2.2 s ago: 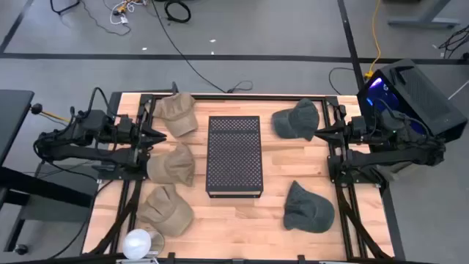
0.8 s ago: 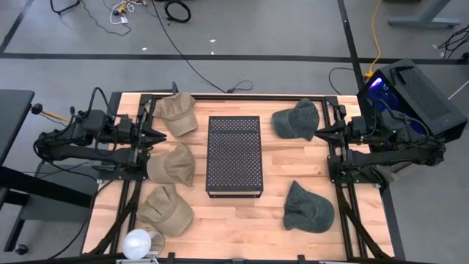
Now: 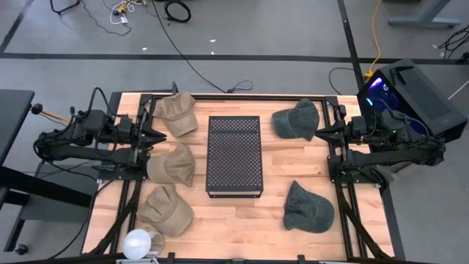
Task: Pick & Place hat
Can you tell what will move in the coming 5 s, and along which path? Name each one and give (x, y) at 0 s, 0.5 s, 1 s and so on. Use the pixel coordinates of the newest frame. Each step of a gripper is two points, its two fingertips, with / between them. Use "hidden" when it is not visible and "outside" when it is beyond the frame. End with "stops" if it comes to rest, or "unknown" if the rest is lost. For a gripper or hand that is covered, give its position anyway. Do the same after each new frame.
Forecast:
robot's right gripper: (314, 134)/(314, 132) (314, 134)/(314, 132) (314, 134)/(314, 132) (314, 134)/(314, 132) (314, 134)/(314, 132) (314, 134)/(314, 132) (314, 134)/(314, 132) (314, 134)/(314, 132) (314, 135)/(314, 133) (312, 136)/(312, 134) (312, 146)/(312, 144)

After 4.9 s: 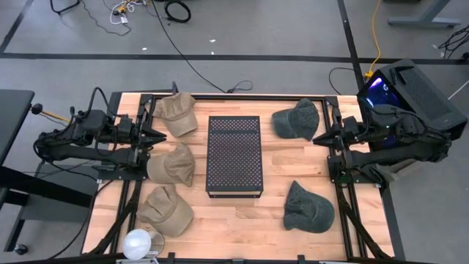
robot's right gripper: (313, 143)/(312, 141) (311, 158)/(310, 156) (306, 164)/(305, 162) (303, 172)/(302, 170) (304, 185)/(303, 182) (306, 193)/(304, 187) (307, 196)/(304, 187) (312, 205)/(307, 194) (310, 213)/(304, 201) stops

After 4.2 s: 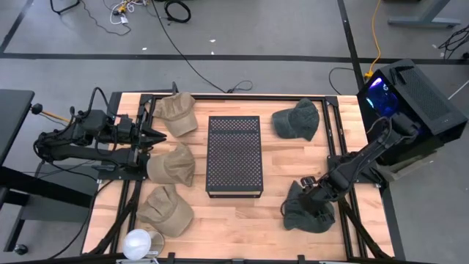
dark green baseball cap: (309, 208) (309, 208) (309, 208) (309, 208) (309, 208) (307, 204) (299, 184) (290, 165) (280, 147) (263, 136) (247, 126)
robot's right gripper: (312, 215)/(307, 204) (309, 214)/(306, 204) (308, 213)/(304, 203) (307, 211)/(305, 205) (306, 209)/(306, 208) (308, 206)/(308, 206) (310, 197)/(310, 197) (298, 176)/(298, 176) (281, 143)/(281, 143) (255, 129)/(255, 129) (241, 120)/(241, 120)

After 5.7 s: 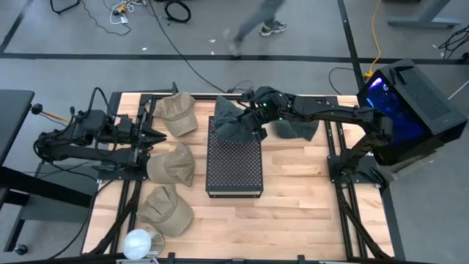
robot's right gripper: (237, 119)/(237, 119) (236, 123)/(236, 123) (236, 124)/(235, 122) (239, 120)/(239, 110) (258, 104)/(261, 94) (279, 110)/(283, 101) (293, 120)/(295, 111) (299, 122)/(299, 114) (299, 125)/(300, 117) (299, 123)/(299, 118) (299, 121)/(299, 121)

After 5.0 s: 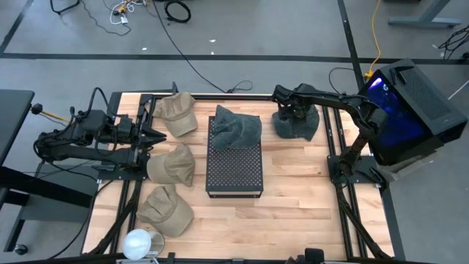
dark green baseball cap: (296, 120) (296, 120) (296, 120) (296, 120) (296, 120) (298, 120) (296, 120) (294, 126) (292, 131) (290, 136) (286, 141)
robot's right gripper: (299, 121)/(299, 121) (299, 118)/(299, 117) (296, 120)/(295, 112) (298, 124)/(297, 114) (298, 121)/(298, 120) (298, 119)/(298, 119) (299, 118)/(299, 118) (298, 124)/(298, 124) (296, 129)/(296, 129) (295, 135)/(295, 135) (296, 136)/(294, 135)

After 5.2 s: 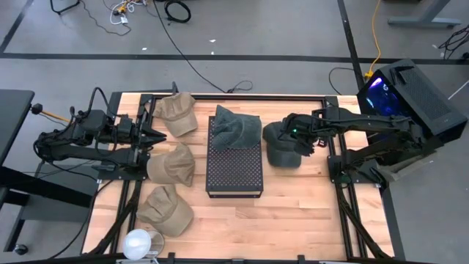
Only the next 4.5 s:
robot's right gripper: (297, 136)/(293, 134) (288, 140)/(285, 133) (285, 135)/(286, 128) (285, 130)/(289, 124) (284, 130)/(288, 125) (286, 137)/(291, 132) (292, 135)/(297, 131) (295, 139)/(300, 135) (290, 138)/(294, 134) (287, 133)/(291, 129)

